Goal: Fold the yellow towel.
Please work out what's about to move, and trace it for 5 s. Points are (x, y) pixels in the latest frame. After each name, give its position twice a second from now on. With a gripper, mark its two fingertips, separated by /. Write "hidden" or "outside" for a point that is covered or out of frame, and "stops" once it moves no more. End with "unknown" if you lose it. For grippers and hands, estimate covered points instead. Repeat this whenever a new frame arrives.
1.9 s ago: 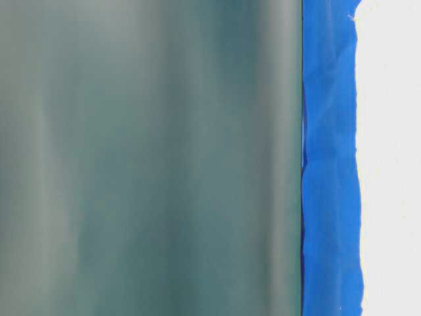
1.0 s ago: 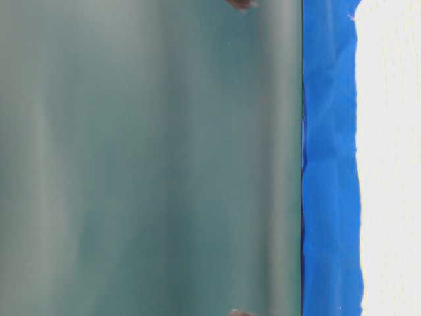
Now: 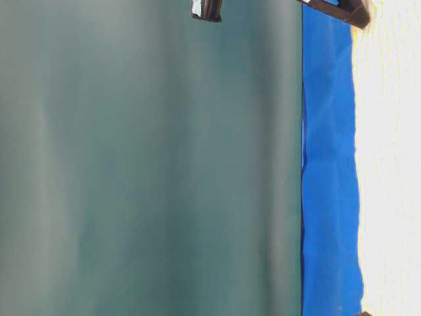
yellow checked towel: (389, 157) (387, 157) (379, 157) (372, 159) (387, 148) (411, 129) (414, 138) (415, 143) (416, 145) (416, 145) (415, 153)
left gripper: (366, 314)/(371, 315) (362, 304)/(364, 307) (330, 299)/(332, 303) (310, 303)/(314, 307) outside outside outside outside outside outside outside
right gripper: (364, 28)/(369, 22) (357, 26)/(362, 20) (332, 27)/(337, 21) (324, 23)/(329, 18) outside outside outside outside outside outside outside

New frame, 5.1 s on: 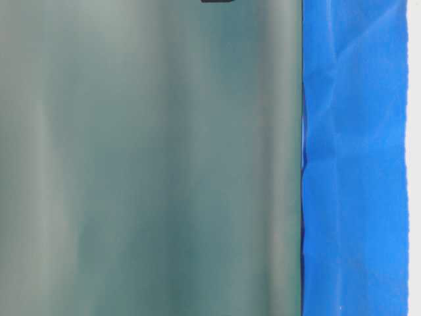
yellow checked towel: (414, 155) (388, 148) (348, 157) (330, 170) (321, 160) (328, 98) (348, 58) (370, 22) (369, 65) (366, 112) (367, 125)
left gripper: outside outside outside outside (257, 245)/(265, 249) (269, 90)/(280, 96) (292, 38)/(303, 41) (318, 5)/(328, 6) (374, 50)/(379, 54) (420, 100)/(420, 107) (420, 120)/(420, 129)
right gripper: outside outside outside (248, 32)/(254, 27) (242, 77)/(247, 73) (234, 110)/(239, 106) (241, 102)/(246, 97) (252, 85)/(256, 80) (270, 120)/(275, 115) (286, 157)/(291, 152) (292, 168)/(297, 162)

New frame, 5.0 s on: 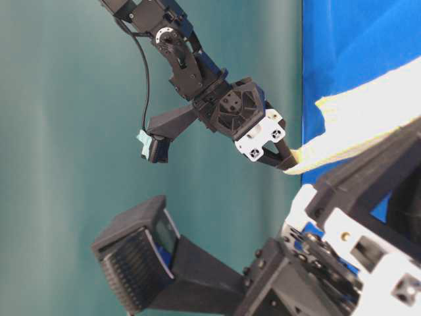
yellow checked towel: (367, 124) (376, 145) (376, 145) (376, 145) (376, 145) (376, 145) (376, 145) (374, 144) (365, 141) (369, 139) (374, 136)
left gripper: (420, 118)/(420, 125) (413, 162)/(420, 211) (303, 221)/(332, 246) (271, 237)/(292, 252) (273, 223)/(281, 228) (311, 196)/(318, 200) (337, 182)/(341, 185) (334, 180)/(338, 183) (318, 179)/(322, 182) (331, 183)/(336, 187) (355, 187)/(361, 192)
right gripper: (292, 168)/(297, 163) (289, 164)/(297, 160) (239, 95)/(247, 92) (240, 71)/(249, 68) (261, 80)/(269, 76) (304, 103)/(311, 98) (336, 117)/(341, 112) (333, 114)/(338, 109) (315, 108)/(320, 103) (322, 98)/(327, 94) (336, 88)/(342, 83)

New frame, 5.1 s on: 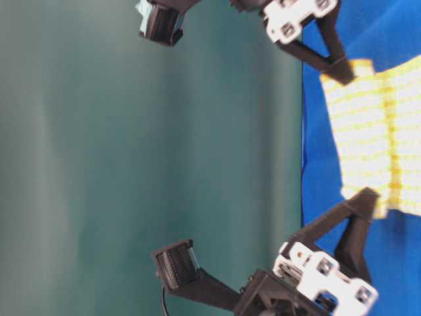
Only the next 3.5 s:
yellow checked towel: (378, 135) (395, 130) (399, 131) (400, 136) stops
left gripper: (372, 190)/(379, 195) (415, 199)/(420, 204) (418, 211)/(420, 219) (420, 219)/(420, 234) outside outside outside outside
right gripper: (347, 84)/(354, 78) (388, 73)/(398, 66) (412, 63)/(419, 54) (420, 49)/(420, 39) outside outside outside outside

